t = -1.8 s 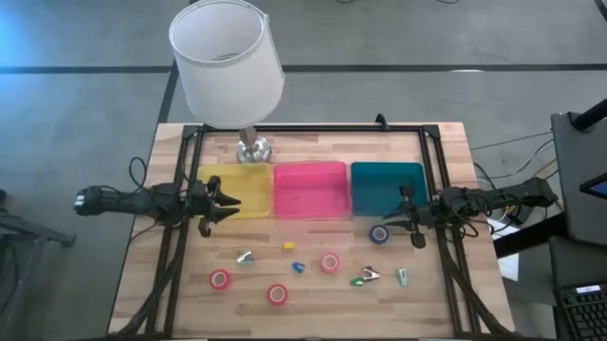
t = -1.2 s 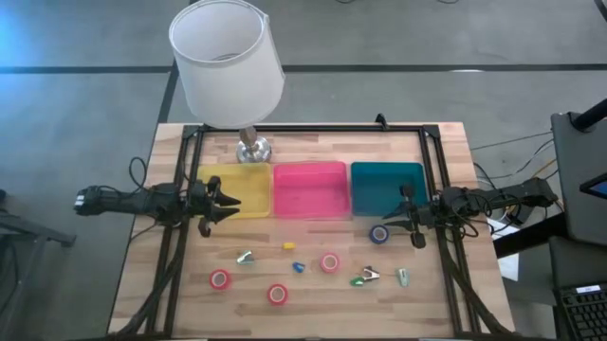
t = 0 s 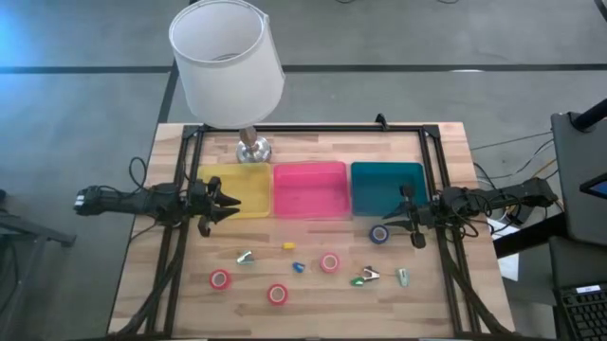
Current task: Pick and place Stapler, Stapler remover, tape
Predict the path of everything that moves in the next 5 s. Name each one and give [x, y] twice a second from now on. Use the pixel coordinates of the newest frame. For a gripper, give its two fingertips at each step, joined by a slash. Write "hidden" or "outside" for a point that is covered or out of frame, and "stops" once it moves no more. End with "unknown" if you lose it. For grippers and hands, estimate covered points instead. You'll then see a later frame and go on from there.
robot's left gripper: [241, 204]/[240, 211] [241, 204]/[240, 211] [241, 203]/[240, 210] [241, 202]/[241, 209] [237, 200]/[235, 207] [238, 201]/[235, 209] [253, 204]/[250, 213] [266, 220]/[263, 229] [278, 239]/[275, 249] [287, 241]/[285, 253] [292, 241]/[292, 253]
robot's right gripper: [383, 224]/[383, 220] [383, 224]/[383, 220] [383, 224]/[383, 220] [383, 224]/[383, 220] [383, 224]/[382, 220] [392, 215]/[391, 211] [408, 192]/[408, 187] [392, 197]/[392, 184] [363, 211]/[362, 199] stops

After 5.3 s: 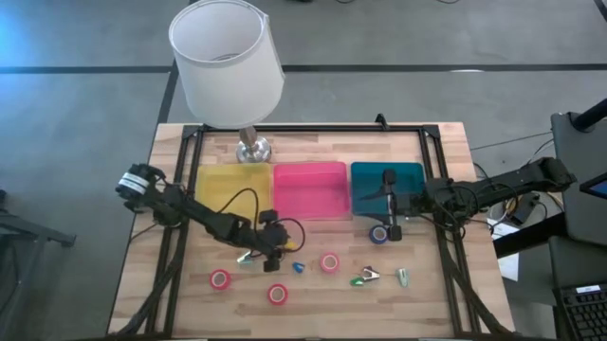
yellow mini stapler: [288, 245] [288, 245] [288, 246] [269, 229] [248, 214] [235, 207] hidden hidden hidden [233, 196] [233, 196]
robot's left gripper: [290, 239]/[290, 251] [288, 242]/[288, 251] [288, 245]/[288, 251] [285, 237]/[285, 243] [245, 201]/[247, 206] [231, 193]/[233, 197] [232, 192]/[234, 196] [232, 190]/[236, 197] [255, 182]/[257, 192] [280, 222]/[278, 234] [298, 255]/[295, 265]

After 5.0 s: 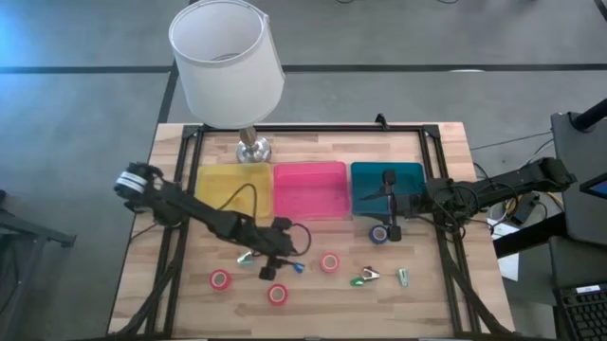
robot's left gripper: [298, 255]/[295, 265] [301, 262]/[298, 272] [301, 263]/[297, 273] [300, 265]/[299, 269] [292, 245]/[291, 249] [256, 192]/[258, 197] [256, 188]/[258, 193] [252, 186]/[255, 193] [264, 174]/[267, 182] [268, 179]/[270, 187] [269, 181]/[271, 189]
robot's right gripper: [359, 213]/[358, 201] [359, 213]/[358, 201] [359, 213]/[358, 201] [359, 213]/[358, 201] [359, 213]/[358, 201] [359, 213]/[358, 201] [359, 213]/[358, 201] [359, 213]/[358, 201] [353, 215]/[352, 204] [351, 255]/[349, 244] [355, 289]/[354, 278]

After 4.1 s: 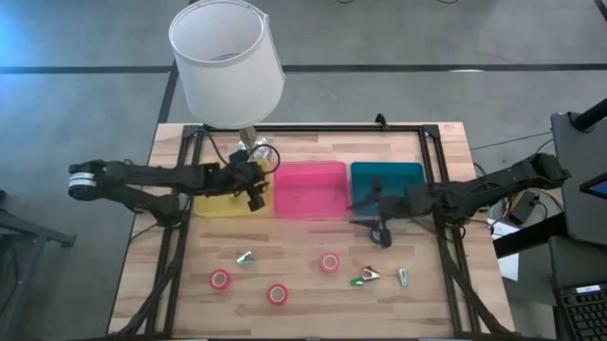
robot's left gripper: [266, 173]/[269, 182] [268, 179]/[271, 188] [269, 181]/[271, 189] [269, 182]/[271, 190] [268, 186]/[270, 193] [267, 187]/[270, 194] [267, 187]/[270, 194] [269, 198]/[271, 205] [270, 215]/[271, 223] stops
robot's right gripper: [348, 221]/[347, 210] [353, 265]/[351, 254] [356, 290]/[355, 279] [358, 284]/[357, 273] [354, 280]/[352, 269] [347, 264]/[345, 255] [353, 264]/[353, 264] [346, 261]/[346, 261] stops

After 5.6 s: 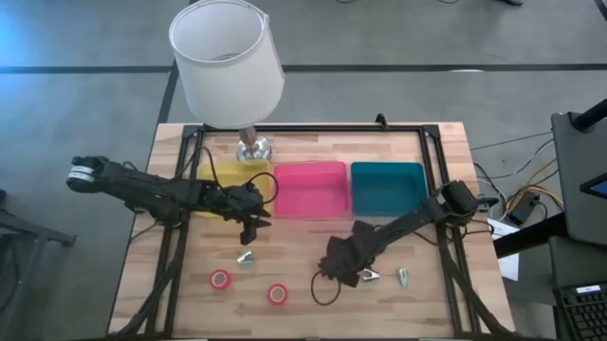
robot's left gripper: [270, 215]/[271, 223] [270, 215]/[271, 223] [270, 215]/[271, 223] [270, 215]/[271, 223] [270, 215]/[271, 223] [271, 212]/[272, 220] [279, 210]/[279, 218] [299, 232]/[296, 241] [311, 226]/[309, 240] [310, 228]/[309, 238] [310, 229]/[309, 234]
robot's right gripper: [353, 255]/[353, 254] [354, 268]/[357, 258] [351, 271]/[354, 260] [350, 269]/[352, 262] [350, 268]/[351, 264] [349, 268]/[349, 264] [336, 253]/[337, 249] [317, 243]/[317, 239] [312, 236]/[313, 232] stops

